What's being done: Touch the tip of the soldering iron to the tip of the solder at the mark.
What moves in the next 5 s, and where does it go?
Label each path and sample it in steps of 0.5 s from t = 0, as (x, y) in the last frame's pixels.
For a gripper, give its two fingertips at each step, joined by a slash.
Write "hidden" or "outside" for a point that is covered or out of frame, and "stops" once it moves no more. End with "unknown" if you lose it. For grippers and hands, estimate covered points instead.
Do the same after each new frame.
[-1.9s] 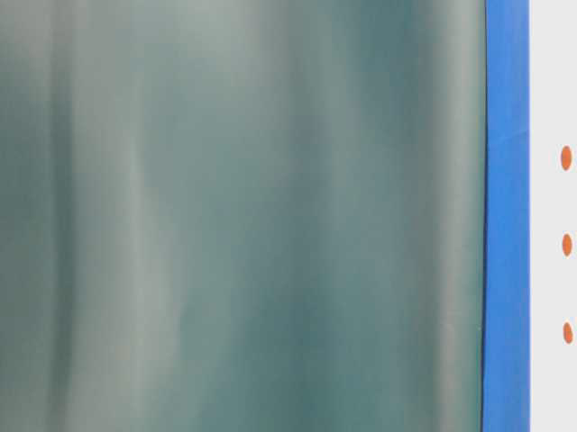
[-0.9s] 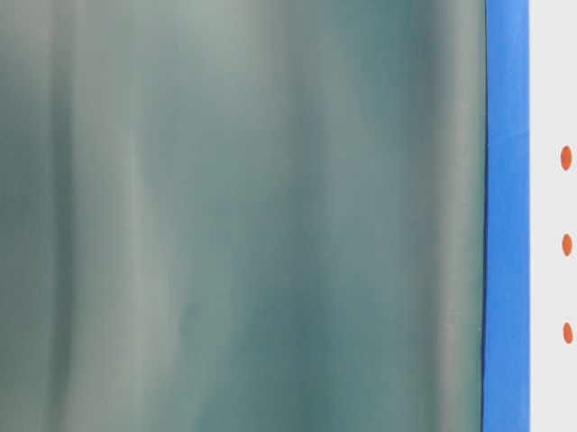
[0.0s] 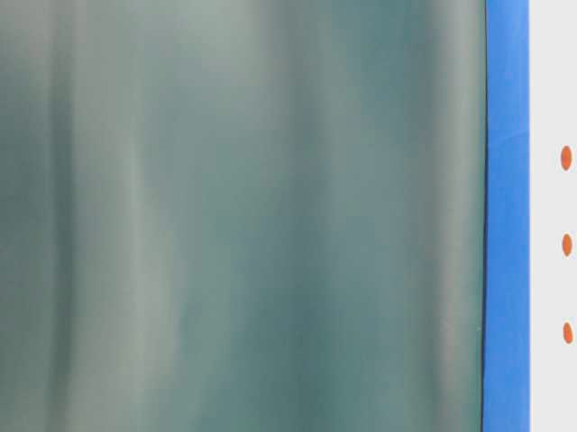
yellow solder wire: hidden hidden hidden hidden hidden hidden (478, 335) (484, 344) (516, 367) (558, 388) (574, 390)
left gripper: outside outside outside outside outside outside (471, 394)/(463, 382) (475, 403)/(467, 390) (494, 427)/(487, 413) outside outside

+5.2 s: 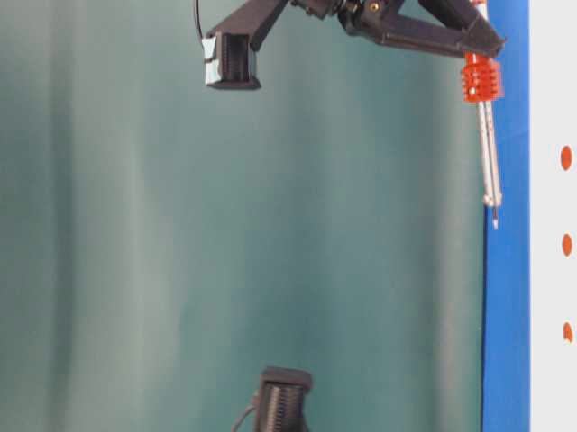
red-handled soldering iron: (484, 99) (493, 117) (509, 154) (521, 174) (527, 175) stops
yellow solder wire: (574, 387) (573, 389) (567, 387) (567, 387) (566, 386) (565, 383) (565, 383) (565, 383) (565, 384) (565, 385) (520, 398)
right gripper: (504, 43)/(496, 54) (515, 89)/(507, 100) (532, 135)/(524, 146) (546, 152)/(538, 165) (552, 152)/(545, 166) stops

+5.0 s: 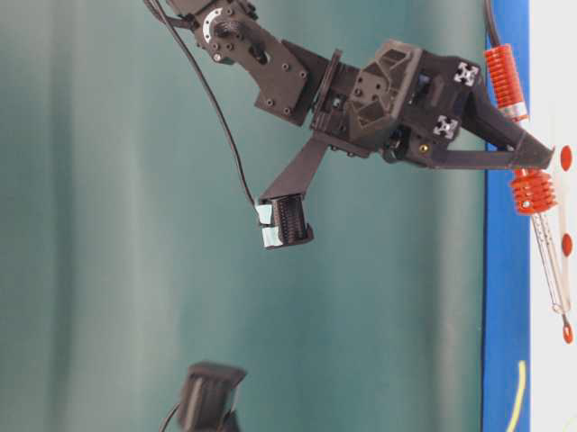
red-handled soldering iron: (527, 175) (516, 172) (505, 146) (493, 114) (489, 101) (494, 99) (511, 101) (533, 103) stops
yellow solder wire: (519, 398) (507, 402) (504, 397) (503, 389) (520, 339) (540, 317) (547, 317) (551, 319) stops
left gripper: outside outside outside outside (500, 389)/(495, 376) (533, 347)/(528, 333) (541, 345)/(536, 331) (545, 348)/(540, 333) stops
right gripper: (554, 153)/(546, 166) (540, 152)/(532, 164) (526, 114)/(518, 127) (512, 66)/(504, 80) (507, 47)/(499, 60) (512, 44)/(504, 58) (528, 44)/(520, 58) (549, 48)/(542, 61) (554, 57)/(547, 71) stops

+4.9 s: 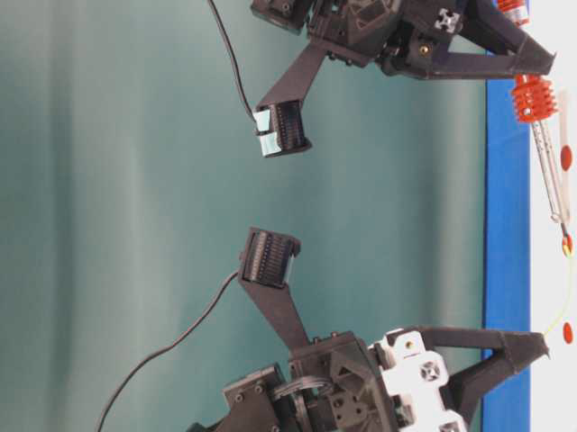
red-handled soldering iron: (536, 105) (536, 105) (536, 105) (536, 105) (536, 105) (523, 104) (508, 102) (494, 59) (496, 56) (498, 57) (507, 57)
yellow solder wire: (554, 320) (553, 320) (553, 320) (536, 331) (520, 343) (508, 346) (498, 347) (491, 342) (465, 320) (486, 289) (503, 287)
left gripper: (548, 350)/(543, 336) (546, 348)/(542, 334) (546, 348)/(542, 334) (530, 360)/(525, 346) (513, 371)/(508, 358) (496, 385)/(490, 372) (478, 400)/(473, 386) (475, 390)/(470, 376) (477, 328)/(470, 316) (520, 268)/(514, 254) (548, 255)/(541, 242)
right gripper: (554, 58)/(546, 72) (554, 58)/(546, 72) (554, 58)/(546, 72) (554, 59)/(546, 72) (554, 59)/(546, 73) (540, 53)/(533, 66) (523, 44)/(515, 57) outside outside outside outside

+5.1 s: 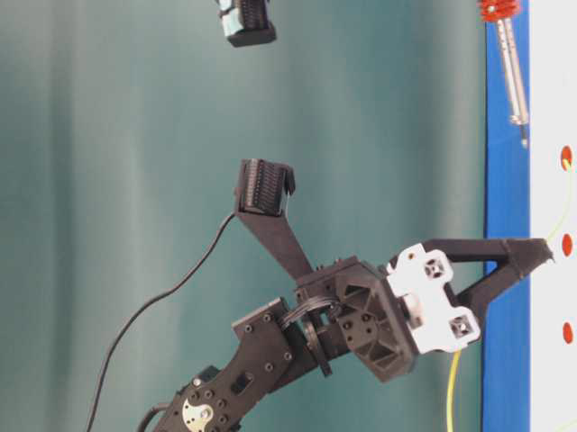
red-handled soldering iron: (508, 58) (535, 56) (540, 58) (542, 59) (542, 59) (542, 59) (542, 59) (542, 59) (540, 61) (524, 61) (479, 59)
yellow solder wire: (505, 288) (507, 291) (507, 291) (505, 290) (504, 289) (504, 289) (504, 289) (503, 289) (455, 300) (411, 319) (411, 331)
left gripper: (552, 255)/(545, 241) (554, 258)/(548, 245) (554, 259)/(548, 245) (552, 258)/(546, 244) (551, 257)/(545, 243) (551, 257)/(545, 243) (551, 257)/(545, 243) (550, 257)/(544, 243) (490, 282)/(483, 269) (422, 327)/(414, 314) (413, 353)/(405, 339)

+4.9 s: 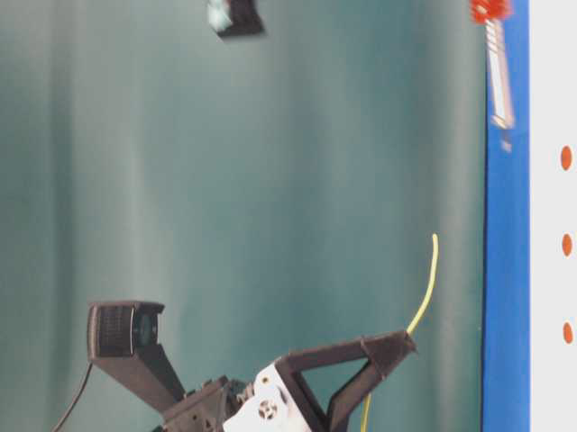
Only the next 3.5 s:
red-handled soldering iron: (497, 60) (425, 53) (396, 67) hidden hidden hidden hidden hidden
yellow solder wire: (410, 330) (414, 334) (437, 372) hidden hidden hidden hidden hidden
left gripper: (415, 347)/(407, 332) (408, 375)/(399, 362) outside outside outside outside outside outside

